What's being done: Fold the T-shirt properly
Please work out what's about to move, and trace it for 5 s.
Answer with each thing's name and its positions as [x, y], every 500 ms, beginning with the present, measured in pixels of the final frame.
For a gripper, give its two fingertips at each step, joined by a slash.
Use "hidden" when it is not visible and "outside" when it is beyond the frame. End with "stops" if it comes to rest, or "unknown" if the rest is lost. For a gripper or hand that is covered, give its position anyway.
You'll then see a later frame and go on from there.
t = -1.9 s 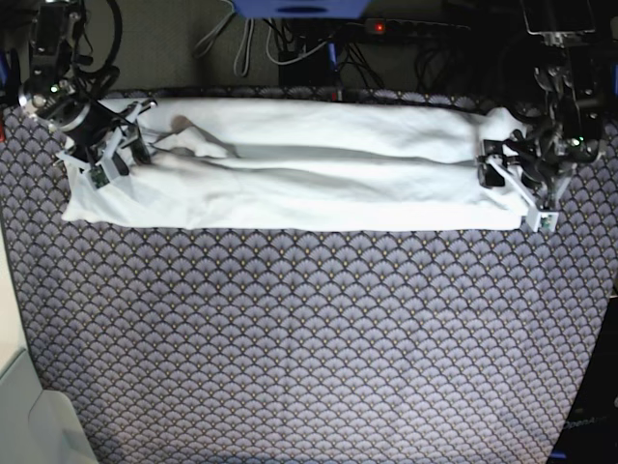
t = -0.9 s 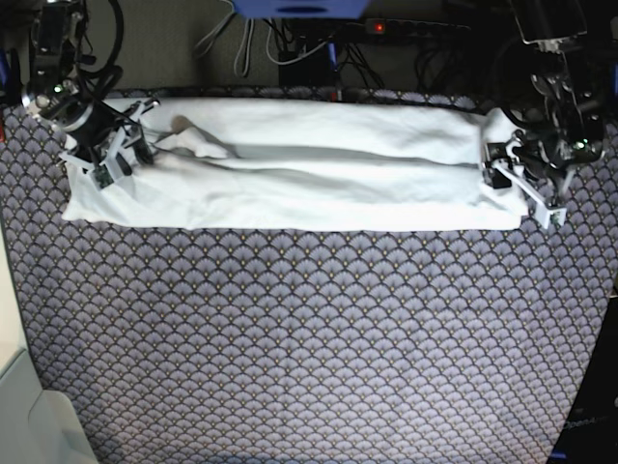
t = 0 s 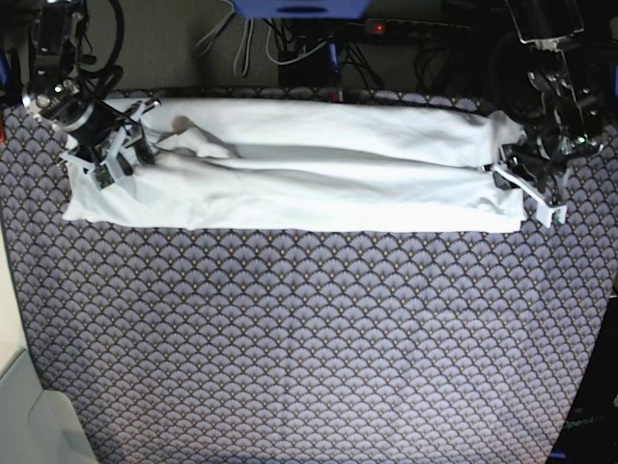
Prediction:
white T-shirt: [294, 167] [295, 169] [280, 168] [251, 169] [240, 170] [234, 171] stops
robot's left gripper: [497, 175]/[492, 175] [500, 184]/[495, 184] [475, 211]/[470, 211] [358, 207]/[352, 206] [275, 203]/[269, 202] [261, 204]/[255, 203] [259, 202]/[249, 199] [253, 213]/[233, 209] [378, 204]/[359, 202] [384, 201]/[366, 200] [384, 204]/[366, 203]
robot's right gripper: [152, 158]/[134, 168] [152, 158]/[134, 168] [152, 158]/[134, 168] [150, 158]/[132, 169] [150, 158]/[132, 169] [148, 158]/[131, 168] [148, 158]/[131, 168] [148, 159]/[130, 169] [113, 184]/[94, 194] [83, 192]/[50, 199] [92, 176]/[64, 177]

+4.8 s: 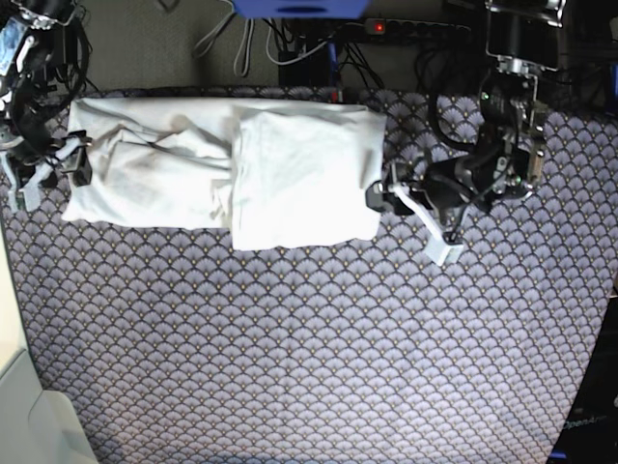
white T-shirt: [230, 171] [230, 171] [230, 171] [231, 171] [236, 172] [241, 172] [264, 173] [291, 174] [305, 175] [312, 178] [319, 179]
robot's left gripper: [384, 203]/[366, 202] [384, 204]/[366, 203] [384, 204]/[366, 203] [383, 204]/[365, 203] [384, 204]/[366, 204] [399, 201]/[381, 200] [466, 208]/[450, 211] [468, 191]/[453, 194] [465, 190]/[449, 192] stops
robot's right gripper: [89, 181]/[59, 184] [99, 165]/[71, 167] [108, 160]/[80, 163] [108, 160]/[100, 161] [110, 165]/[105, 167] [137, 168]/[133, 169] [209, 170]/[205, 173] [298, 175]/[294, 179] [366, 177]/[363, 181] [382, 192]/[379, 196] [415, 196]/[402, 218]

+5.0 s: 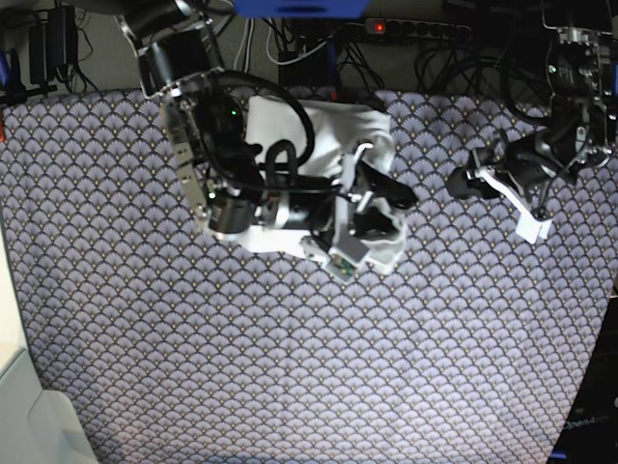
white T-shirt: [319, 180] [319, 174] [315, 173] [311, 172] [311, 172] [311, 172] [310, 172] [310, 172] [310, 174] [307, 179] [298, 181]
robot's left gripper: [464, 190]/[448, 192] [465, 180]/[449, 182] [445, 202]/[427, 201] [399, 182]/[382, 183] [393, 189]/[375, 192] [397, 187]/[377, 197] [362, 183]/[337, 187] [365, 179]/[341, 184] [359, 183]/[341, 188] [350, 199]/[348, 200] [297, 220]/[294, 218]
robot's right gripper: [409, 197]/[396, 218] [403, 190]/[391, 214] [313, 186]/[306, 196] [280, 188]/[279, 188] [278, 187]/[277, 188] [278, 187]/[277, 188] [278, 188]/[277, 189] [278, 188]/[277, 189] [277, 188]/[277, 189] [277, 188]/[276, 189] [238, 194]/[237, 195]

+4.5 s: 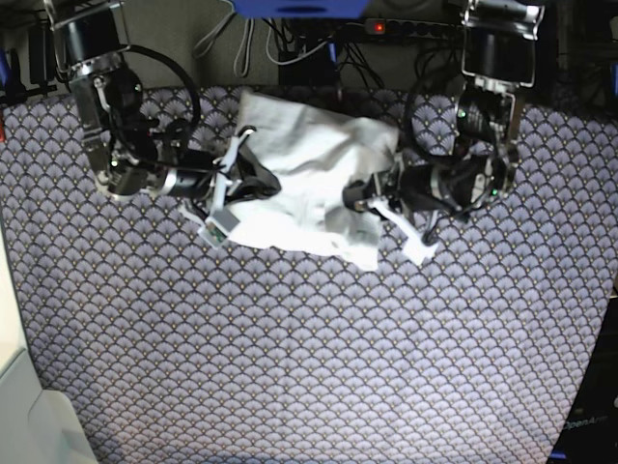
white T-shirt: [307, 179] [297, 182] [288, 184] [286, 186] [286, 185] [286, 184] [286, 183] [277, 185] [258, 192] [245, 198] [237, 205]
robot's left gripper: [348, 202]/[345, 202] [295, 223]/[292, 221] [292, 229]/[289, 227] [328, 213]/[325, 212] [353, 225]/[308, 208] [338, 222]/[297, 205] [317, 202]/[309, 198] [313, 229]/[305, 224] [273, 240]/[268, 232] [261, 245]/[257, 237] [236, 259]/[233, 250]
robot's right gripper: [276, 188]/[275, 189] [236, 191]/[236, 192] [224, 180]/[223, 181] [244, 181]/[243, 182] [243, 181]/[242, 182] [244, 179]/[244, 180] [248, 179]/[247, 180] [257, 171]/[256, 172] [255, 158]/[254, 159] [246, 158]/[245, 159] [240, 158]/[239, 159]

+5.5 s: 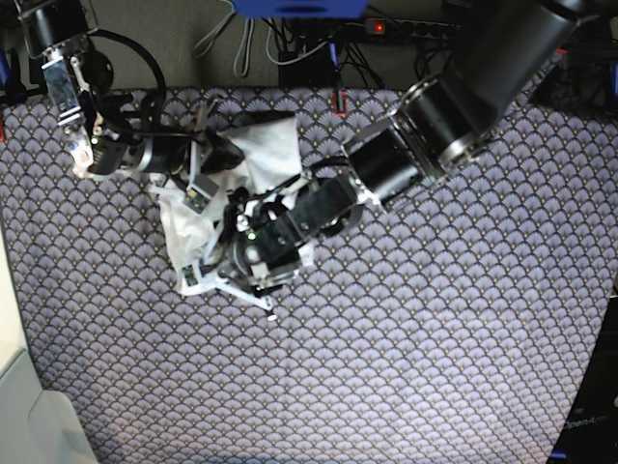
robot's left gripper: [240, 268]/[232, 242] [241, 318]/[221, 268] [377, 375]/[338, 341] [542, 213]/[542, 212] [537, 151]/[536, 151] [536, 141]/[536, 141] [537, 131]/[537, 131] [537, 134]/[536, 134] [529, 111]/[528, 110] [543, 106]/[542, 106] [576, 76]/[576, 76]
robot's right gripper: [240, 158]/[239, 159] [240, 158]/[239, 159] [239, 162]/[239, 163] [230, 203]/[229, 204] [268, 209]/[267, 210] [262, 236]/[261, 237] [230, 263]/[229, 264] [214, 198]/[213, 199] [197, 192]/[196, 193] [188, 227]/[188, 228] [208, 269]/[207, 269]

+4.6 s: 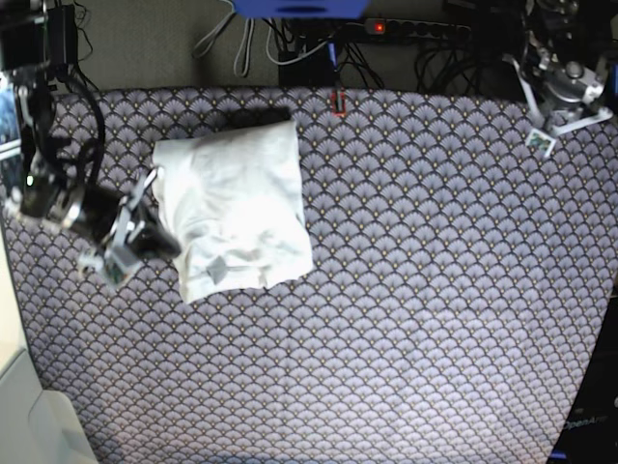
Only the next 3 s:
robot's left gripper: [552, 102]/[552, 102] [576, 77]/[576, 77] [573, 67]/[573, 67] [568, 80]/[568, 80] [545, 51]/[544, 51] outside outside
robot's right gripper: [181, 245]/[180, 246] [213, 265]/[212, 266] [214, 269]/[213, 270] [168, 213]/[167, 214] [142, 98]/[141, 99] [128, 10]/[127, 10] outside

